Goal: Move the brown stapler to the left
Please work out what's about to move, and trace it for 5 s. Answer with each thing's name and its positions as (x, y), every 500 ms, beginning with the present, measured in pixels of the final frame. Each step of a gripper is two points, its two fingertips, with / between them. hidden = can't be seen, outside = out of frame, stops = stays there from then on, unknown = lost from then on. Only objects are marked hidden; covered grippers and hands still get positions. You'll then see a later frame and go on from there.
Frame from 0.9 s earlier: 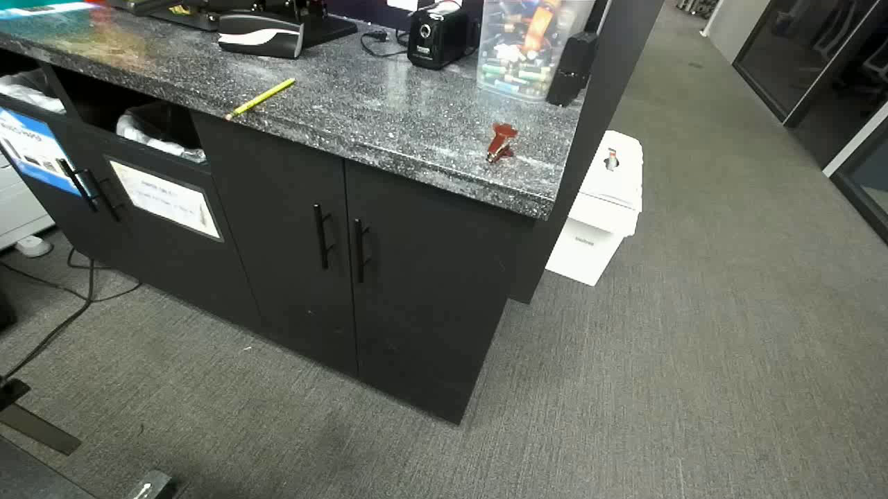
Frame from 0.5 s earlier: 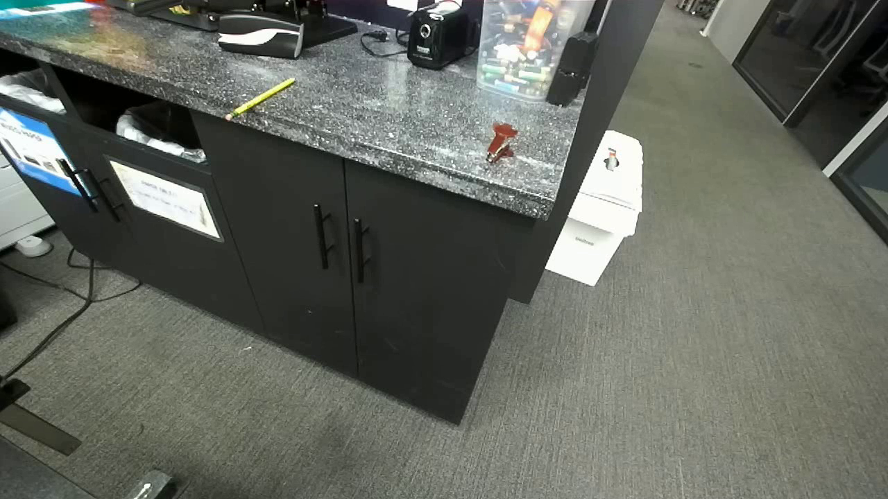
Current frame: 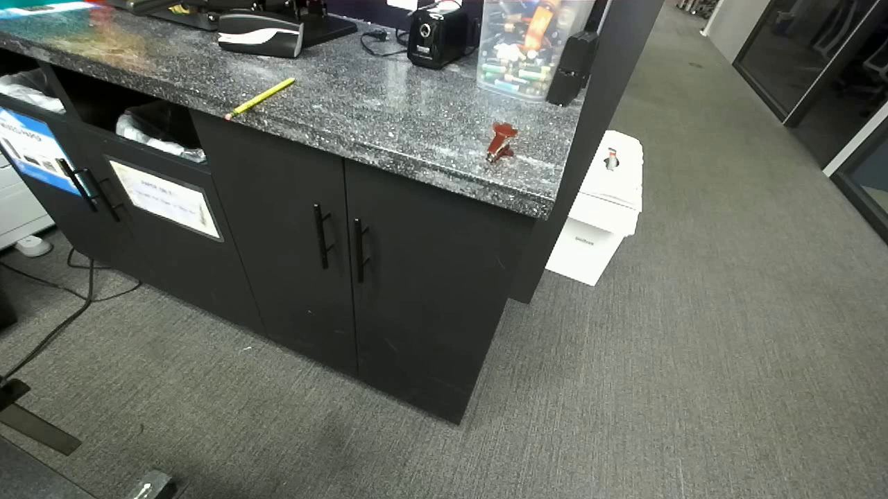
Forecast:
brown staple remover: (501, 141) (501, 141) (501, 141) (501, 141) (501, 141) (501, 141) (501, 141) (493, 131) (481, 118) (468, 105) (438, 105)
gripper: outside outside outside outside (551, 57)/(486, 22) (532, 114)/(478, 83) (521, 144)/(471, 115) (510, 158)/(476, 139) (494, 146)/(486, 142) (466, 116)/(458, 112) (404, 113)/(395, 111)

